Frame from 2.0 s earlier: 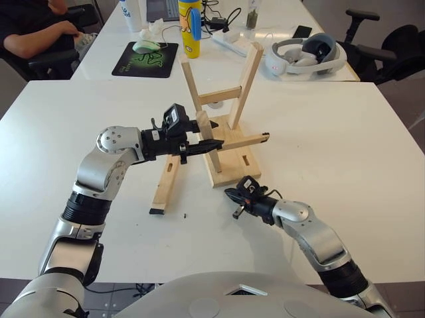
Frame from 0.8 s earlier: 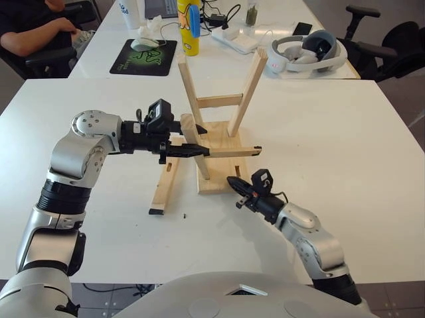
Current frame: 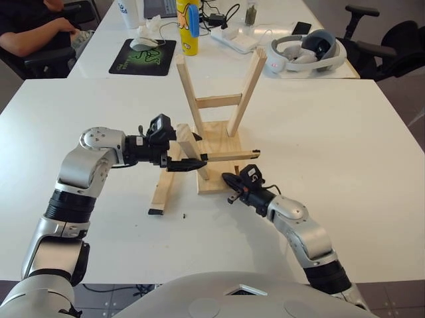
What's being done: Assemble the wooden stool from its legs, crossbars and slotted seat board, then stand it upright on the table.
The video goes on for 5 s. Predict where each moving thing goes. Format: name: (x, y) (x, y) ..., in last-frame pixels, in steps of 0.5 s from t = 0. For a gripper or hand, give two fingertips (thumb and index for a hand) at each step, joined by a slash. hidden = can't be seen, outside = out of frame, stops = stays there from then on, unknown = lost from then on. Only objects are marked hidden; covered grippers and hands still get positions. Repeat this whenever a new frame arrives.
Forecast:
left gripper: (207, 163)/(203, 138) (208, 108)/(203, 91) (209, 54)/(203, 43) (226, 39)/(222, 34) (243, 51)/(239, 48) (248, 76)/(245, 73) (239, 32)/(235, 29) (186, 22)/(182, 19) (144, 71)/(141, 68) (171, 145)/(168, 144) (185, 169)/(155, 164)

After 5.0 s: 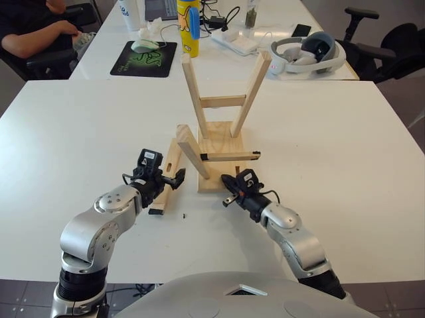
wooden stool frame: (220, 131) (220, 131) (221, 131) (221, 131) (221, 131) (212, 131) stops
slotted wooden stool leg: (167, 176) (167, 176) (164, 173) (146, 162) (120, 93) (110, 50) (118, 3) (169, 4) (217, 15) (230, 26) (238, 34)
left gripper: (185, 169)/(155, 164) (178, 181)/(152, 177) (169, 181)/(150, 179) (151, 168)/(136, 167) (127, 106)/(109, 105) (119, 74)/(97, 72) (112, 1)/(93, 0) outside (228, 5)/(218, 2) (233, 26)/(228, 10) (230, 46)/(227, 26)
right gripper: (221, 176)/(223, 174) (219, 177)/(221, 175) (223, 178)/(225, 176) (244, 178)/(246, 176) (252, 188)/(254, 187) (236, 187)/(238, 185) (295, 103)/(299, 102) (316, 0)/(327, 0) (315, 0)/(330, 0) (287, 0)/(305, 0) (312, 0)/(332, 0)
person's hand: (76, 28)/(79, 33) (76, 28)/(79, 34) (76, 28)/(79, 33) (76, 26)/(79, 31) (75, 26)/(78, 30) (72, 19)/(74, 25) outside outside outside outside outside

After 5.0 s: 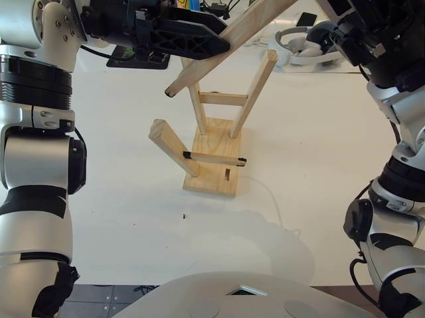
slotted wooden stool leg: (238, 34) (242, 35) (237, 34) (251, 32) (355, 56) (351, 72) (352, 80) (342, 85) (321, 121) (291, 148) (277, 151)
left gripper: (230, 46)/(227, 26) (226, 52)/(225, 30) (219, 47)/(222, 28) (176, 0)/(166, 0) (187, 144)/(180, 100) (172, 88)/(155, 53) (126, 148)/(145, 129) (206, 211)/(204, 205) (220, 193)/(219, 191) (207, 182)/(205, 180) (201, 177)/(200, 174)
right gripper: (312, 0)/(332, 0) (296, 0)/(312, 0) (278, 0)/(296, 0) (280, 0)/(297, 0) (388, 23)/(400, 24) (371, 42)/(382, 45) (360, 57)/(372, 59) (344, 66)/(355, 67) (316, 109)/(324, 104) (282, 141)/(289, 132) (266, 150)/(272, 136)

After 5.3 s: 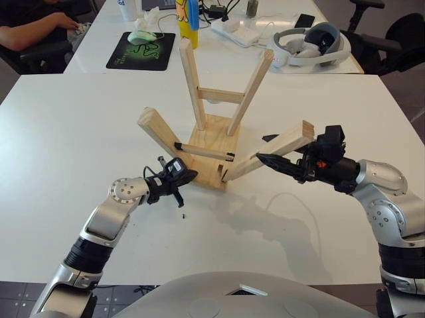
wooden stool frame: (207, 125) (207, 125) (207, 126) (207, 126) (206, 129) (203, 129) (199, 128) (192, 125) (188, 123) (190, 122) (193, 121)
slotted wooden stool leg: (269, 152) (264, 150) (261, 148) (254, 148) (249, 150) (244, 149) (238, 146) (228, 141) (222, 137) (224, 137) (226, 137)
left gripper: (198, 174)/(197, 171) (199, 173)/(197, 171) (199, 173)/(197, 171) (199, 174)/(197, 172) (200, 176)/(198, 174) (201, 178)/(200, 176) (204, 178)/(203, 176) (205, 178)/(203, 176) (213, 176)/(212, 174) outside (135, 68)/(131, 66)
right gripper: (256, 154)/(262, 138) (251, 152)/(257, 135) (248, 153)/(252, 135) (240, 155)/(244, 136) (233, 158)/(238, 139) (227, 157)/(232, 138) (222, 154)/(226, 136) (212, 150)/(216, 132) (207, 146)/(211, 128) (209, 146)/(212, 129) (211, 146)/(214, 129)
person's hand: (75, 23)/(78, 28) (75, 23)/(78, 28) (76, 23)/(79, 28) (76, 24)/(80, 29) (78, 30)/(82, 35) (77, 33)/(81, 39) (73, 33)/(76, 38) (72, 33)/(76, 38) (72, 33)/(76, 38) (78, 31)/(82, 38) (80, 28)/(84, 36)

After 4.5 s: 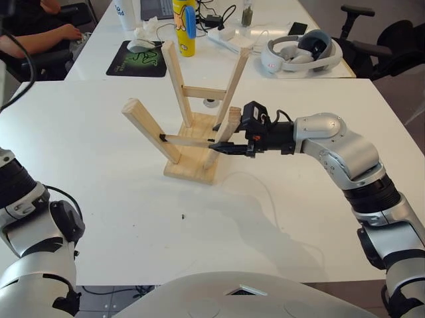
wooden stool frame: (190, 122) (193, 121) (193, 121) (195, 122) (198, 122) (203, 121) (213, 122) stops
slotted wooden stool leg: (224, 137) (226, 137) (226, 138) (227, 138) (231, 138) (240, 137) (261, 136) (265, 135) stops
left gripper: outside (135, 68)/(131, 66) (104, 64)/(100, 62) (132, 105)/(128, 102) (142, 113)/(138, 110) (151, 114)/(147, 111) (168, 121)/(165, 118) (168, 134)/(165, 132) (181, 185)/(179, 183) (223, 181)/(221, 179) (227, 167)/(225, 166)
right gripper: (209, 146)/(212, 129) (211, 146)/(214, 129) (211, 147)/(215, 129) (212, 147)/(216, 129) (216, 147)/(220, 129) (222, 149)/(227, 130) (232, 159)/(245, 137) (248, 172)/(265, 154) (259, 183)/(268, 174) (264, 169)/(267, 166) (267, 157)/(269, 155)
person's hand: (78, 31)/(82, 38) (80, 28)/(84, 36) (82, 30)/(85, 37) (83, 30)/(86, 37) (85, 29)/(88, 37) (85, 27)/(88, 35) (78, 19)/(81, 26) stops

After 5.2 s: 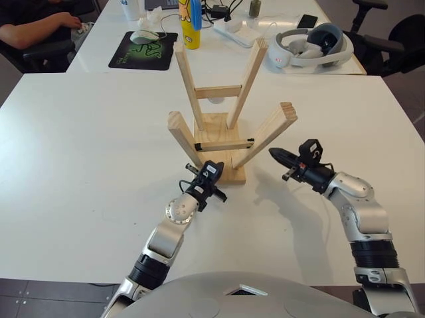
wooden stool frame: (216, 121) (216, 119) (216, 117) (220, 118) (223, 117) (227, 115) (228, 114) (227, 114) (229, 111) (232, 108) (234, 107)
slotted wooden stool leg: (266, 135) (265, 132) (264, 131) (264, 134) (265, 136) (267, 136) (267, 135) (267, 133) (270, 129) (276, 124) (279, 123)
left gripper: (224, 164)/(222, 162) (225, 160)/(222, 158) (225, 158)/(222, 157) (225, 158)/(222, 157) (225, 158)/(222, 157) (229, 160)/(226, 158) (216, 168)/(214, 166) (192, 181)/(190, 179) (183, 170)/(181, 168) (184, 144)/(181, 143) (135, 93)/(131, 91)
right gripper: (269, 150)/(271, 148) (287, 11)/(292, 8) (329, 0)/(339, 0) (284, 22)/(290, 20) (259, 55)/(263, 51) (311, 53)/(315, 50) (311, 80)/(315, 77) (264, 132)/(267, 129) (255, 158)/(257, 155) (271, 168)/(274, 165) (343, 111)/(347, 110)
person's hand: (78, 20)/(82, 28) (79, 20)/(83, 28) (78, 21)/(82, 28) (79, 23)/(83, 30) (78, 22)/(81, 29) (77, 18)/(81, 25) (77, 18)/(80, 24) (76, 19)/(78, 26) (75, 20)/(77, 26) (74, 20)/(77, 26) (86, 20)/(91, 26)

